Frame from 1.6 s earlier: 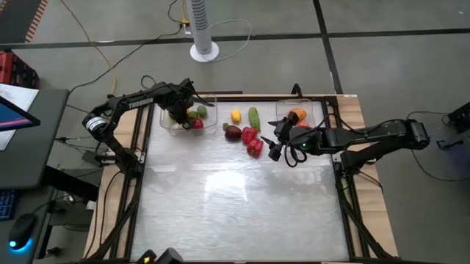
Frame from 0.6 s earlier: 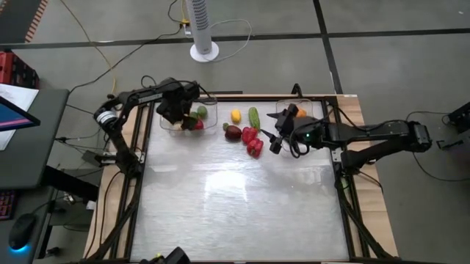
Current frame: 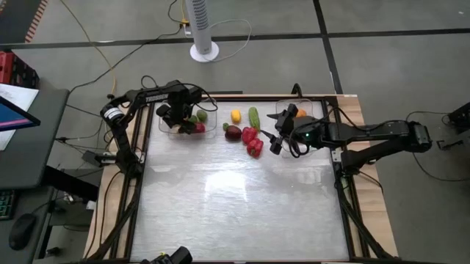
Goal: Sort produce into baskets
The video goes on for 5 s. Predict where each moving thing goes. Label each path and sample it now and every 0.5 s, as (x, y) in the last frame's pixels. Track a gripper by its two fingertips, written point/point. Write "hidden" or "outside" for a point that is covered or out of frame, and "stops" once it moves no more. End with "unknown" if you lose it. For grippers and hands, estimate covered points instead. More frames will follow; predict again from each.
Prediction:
white garlic bulb: (175, 128) hidden hidden hidden (249, 113) (275, 114) (289, 116) (291, 132) (292, 147) stops
robot's left gripper: (172, 129)/(180, 134) (174, 132)/(176, 133) (178, 129)/(179, 130) (206, 113)/(206, 113) (244, 113)/(244, 114) (270, 116)/(270, 117) (286, 115)/(286, 115) (277, 114)/(280, 124) (258, 126)/(259, 136) (242, 123)/(245, 133) (236, 121)/(238, 136)
robot's right gripper: (260, 130)/(268, 115) (260, 131)/(268, 116) (262, 131)/(269, 117) (275, 128)/(283, 115) (280, 127)/(288, 113) (288, 123)/(296, 109) (290, 126)/(297, 112) (289, 128)/(297, 113) (289, 134)/(296, 119) stops

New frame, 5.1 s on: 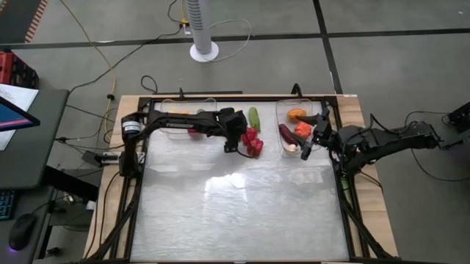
red apple: (195, 129) (195, 129) (195, 129) (195, 129) (189, 129) (185, 128) stops
robot's left gripper: (236, 122)/(237, 138) (232, 129)/(233, 140) (234, 117)/(236, 129) (199, 99)/(208, 111) (213, 104)/(220, 118) (228, 115)/(231, 127) (229, 118)/(230, 129) (228, 122)/(228, 130) (226, 124)/(226, 130) (230, 125)/(229, 129) (230, 117)/(230, 121)

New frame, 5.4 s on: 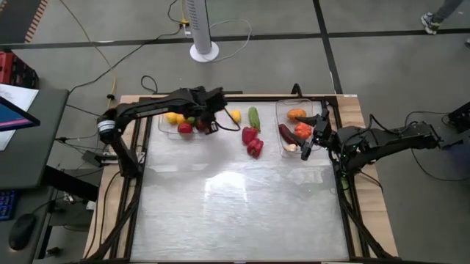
yellow lemon: (236, 116) (236, 116) (236, 116) (234, 116) (229, 116) hidden hidden hidden (217, 113) (198, 113) hidden
robot's left gripper: (209, 109)/(211, 114) (206, 104)/(212, 115) (228, 107)/(231, 118) (236, 105)/(242, 116) (231, 109)/(236, 119) (226, 112)/(229, 121) (229, 115)/(230, 121) (235, 109)/(237, 116) (218, 109)/(220, 116) (189, 107)/(195, 116) (211, 114)/(217, 125)

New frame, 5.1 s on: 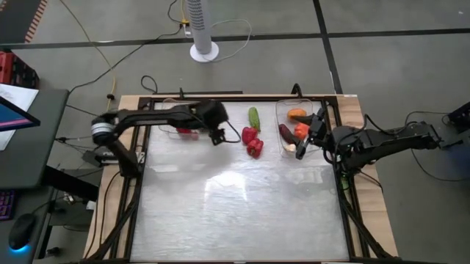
red bell pepper: (249, 135) (249, 135) (249, 135) (249, 135) (248, 136) (249, 131) (259, 122) (276, 123) (288, 126) (289, 137) (290, 142)
robot's left gripper: (218, 116)/(222, 128) (243, 121)/(248, 132) (247, 124)/(255, 135) (245, 123)/(254, 134) (248, 128)/(255, 139) (243, 128)/(247, 138) (256, 122)/(258, 134) (280, 108)/(283, 122) (291, 114)/(295, 127) (286, 114)/(291, 131) (257, 118)/(261, 134)
robot's right gripper: (283, 131)/(292, 116) (283, 131)/(292, 116) (283, 131)/(292, 116) (283, 131)/(292, 116) (283, 131)/(292, 117) (283, 131)/(292, 117) (283, 137)/(290, 121) (290, 128)/(302, 115) (292, 134)/(303, 119) stops

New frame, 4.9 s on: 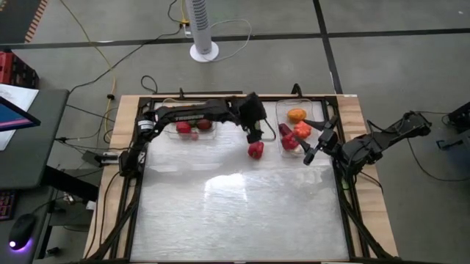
red bell pepper: (256, 150) (256, 150) (257, 150) (258, 150) (260, 150) (264, 142) (286, 131) (289, 135) (291, 140) (294, 143) (295, 143)
robot's left gripper: (259, 115)/(263, 132) (256, 133)/(255, 150) (257, 139)/(257, 155) (255, 142)/(255, 157) (258, 144)/(258, 153) (260, 136)/(260, 144) (280, 128)/(282, 136) (285, 134)/(287, 147) (262, 115)/(263, 129) (253, 104)/(259, 116) (249, 108)/(255, 123)
robot's right gripper: (293, 135)/(304, 120) (294, 135)/(304, 120) (294, 135)/(304, 120) (294, 134)/(304, 120) (294, 134)/(304, 120) (293, 135)/(304, 120) (294, 134)/(304, 120) (294, 134)/(304, 119) (294, 135)/(304, 120) (292, 133)/(302, 119) (284, 136)/(294, 122)

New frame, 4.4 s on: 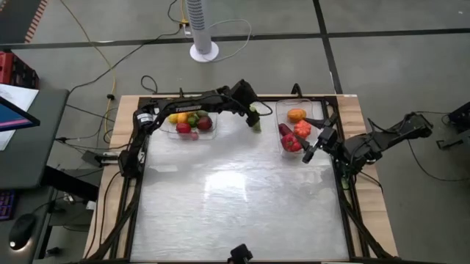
green cucumber: (254, 119) (254, 119) (254, 119) (254, 119) (254, 119) (255, 120) (256, 121) (265, 119) (273, 116) (285, 115) (288, 118)
robot's left gripper: (252, 103)/(259, 114) (256, 105)/(262, 121) (220, 115)/(227, 132) (202, 119)/(209, 136) (192, 118)/(199, 134) (186, 117)/(192, 133) (185, 117)/(191, 133) (185, 118)/(192, 134) (185, 118)/(192, 134) (185, 119)/(192, 134) (189, 122)/(193, 139)
robot's right gripper: (293, 132)/(304, 118) (286, 135)/(296, 121) (257, 130)/(266, 118) (246, 123)/(254, 112) (247, 125)/(255, 116) (247, 123)/(253, 115) (248, 125)/(257, 115) (249, 128)/(255, 120) (253, 123)/(259, 114) (277, 119)/(285, 112) (287, 123)/(298, 116)

